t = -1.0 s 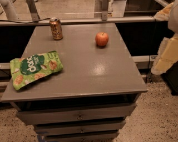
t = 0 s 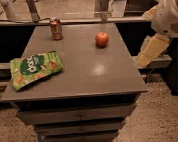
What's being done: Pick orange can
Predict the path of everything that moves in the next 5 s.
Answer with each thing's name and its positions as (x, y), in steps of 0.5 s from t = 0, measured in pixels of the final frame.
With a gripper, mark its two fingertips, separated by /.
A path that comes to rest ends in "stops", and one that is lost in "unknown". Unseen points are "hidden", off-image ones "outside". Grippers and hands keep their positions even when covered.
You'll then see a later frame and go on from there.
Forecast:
robot gripper: (137, 66)/(143, 16) (111, 60)/(123, 18) (86, 54)/(102, 20) (79, 51)/(97, 20) (72, 49)/(91, 20) (69, 46)/(88, 19) (64, 40)/(82, 17) (58, 36)/(76, 15) (53, 35)/(71, 16) (50, 35)/(65, 18) (47, 34)/(58, 20)

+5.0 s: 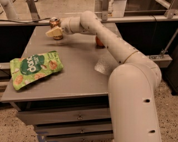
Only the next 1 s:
robot gripper: (47, 34)/(58, 20) (48, 31)/(53, 24) (49, 29)/(54, 22)

